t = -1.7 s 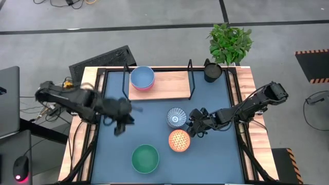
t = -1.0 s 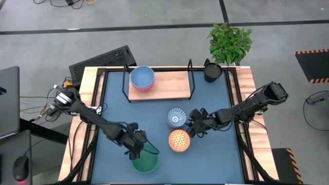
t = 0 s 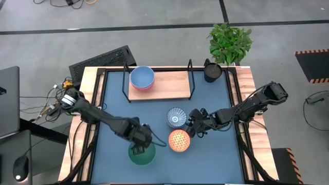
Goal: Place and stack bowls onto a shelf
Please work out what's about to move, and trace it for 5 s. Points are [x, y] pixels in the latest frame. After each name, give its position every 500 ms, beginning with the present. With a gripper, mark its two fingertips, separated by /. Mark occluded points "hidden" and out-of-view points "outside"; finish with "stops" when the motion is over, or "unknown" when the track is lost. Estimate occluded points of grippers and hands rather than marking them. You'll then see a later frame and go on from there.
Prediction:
green bowl: [142, 152] [142, 102] [142, 69] [141, 68] [141, 71] [141, 74] stops
robot's left gripper: [141, 138]/[141, 138] [144, 85]/[144, 85] [135, 56]/[135, 56] [135, 62]/[135, 62] [134, 66]/[134, 66] [134, 66]/[135, 66] [134, 62]/[138, 65] [134, 62]/[135, 63] [135, 67]/[135, 67] [138, 70]/[138, 70] [147, 101]/[147, 103]

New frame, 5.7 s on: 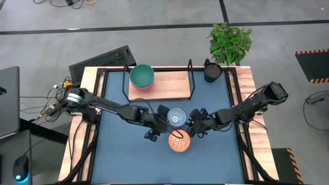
blue and white striped bowl: [176, 117] [176, 117] [176, 117] [177, 110] [175, 101] [171, 89] [169, 83] stops
robot's left gripper: [170, 122]/[167, 129] [171, 120]/[168, 126] [170, 123]/[169, 124] [173, 119]/[173, 119] [175, 109]/[175, 109] [171, 92]/[171, 92] [168, 92]/[168, 92] [168, 90]/[168, 90] [168, 89]/[168, 91] [166, 98]/[165, 101] [169, 130]/[167, 133]

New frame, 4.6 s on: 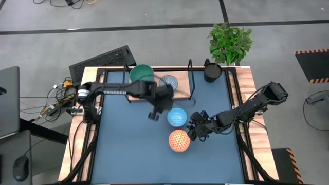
red patterned bowl: [179, 140] [179, 140] [179, 140] [179, 140] [179, 138] [177, 126] [175, 106] [171, 80] [169, 77] [168, 80] [168, 80]
robot's left gripper: [167, 106]/[165, 109] [170, 134]/[168, 137] [174, 144]/[169, 148] [174, 145]/[170, 148] [172, 145]/[172, 145] [173, 141]/[173, 141] [170, 117]/[170, 117] [169, 87]/[169, 87] [172, 83]/[172, 83] [170, 86]/[170, 86] [170, 89]/[170, 89]

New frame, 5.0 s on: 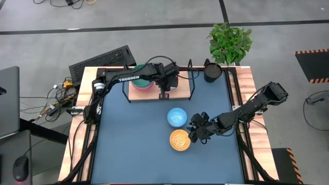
robot's left gripper: [170, 89]/[170, 89] [170, 88]/[170, 89] [171, 86]/[171, 88] [170, 86]/[171, 89] [168, 84]/[169, 87] [172, 90]/[172, 90] [171, 89]/[171, 89] [169, 87]/[169, 87] [169, 87]/[169, 87] [178, 81]/[178, 82] [180, 80]/[180, 80]

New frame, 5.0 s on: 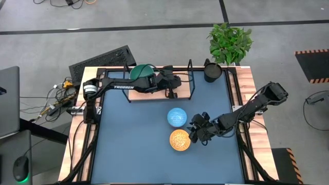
robot's left gripper: [180, 80]/[180, 80] [178, 80]/[178, 80] [180, 79]/[180, 79] [180, 80]/[180, 80] [179, 80]/[179, 80] [171, 70]/[171, 70] [167, 72]/[167, 72] [170, 72]/[170, 72] [170, 71]/[170, 71] [171, 72]/[171, 72] [170, 74]/[170, 74]

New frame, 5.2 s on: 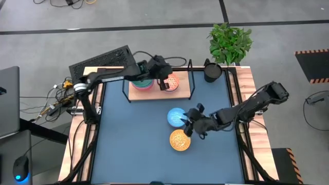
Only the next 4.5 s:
robot's left gripper: [170, 73]/[170, 73] [150, 73]/[150, 73] [129, 73]/[129, 73] [125, 73]/[125, 73] [125, 72]/[125, 72] [125, 72]/[125, 72] [128, 92]/[128, 92] [133, 120]/[133, 120] [131, 126]/[131, 126] [151, 131]/[150, 133]
robot's right gripper: [181, 119]/[183, 114] [179, 77]/[179, 77] [169, 75]/[169, 75] [169, 77]/[169, 77] [172, 72]/[172, 72] [171, 73]/[171, 73] [175, 90]/[176, 89] [183, 143]/[183, 139] [182, 156]/[182, 148] [187, 156]/[187, 147]

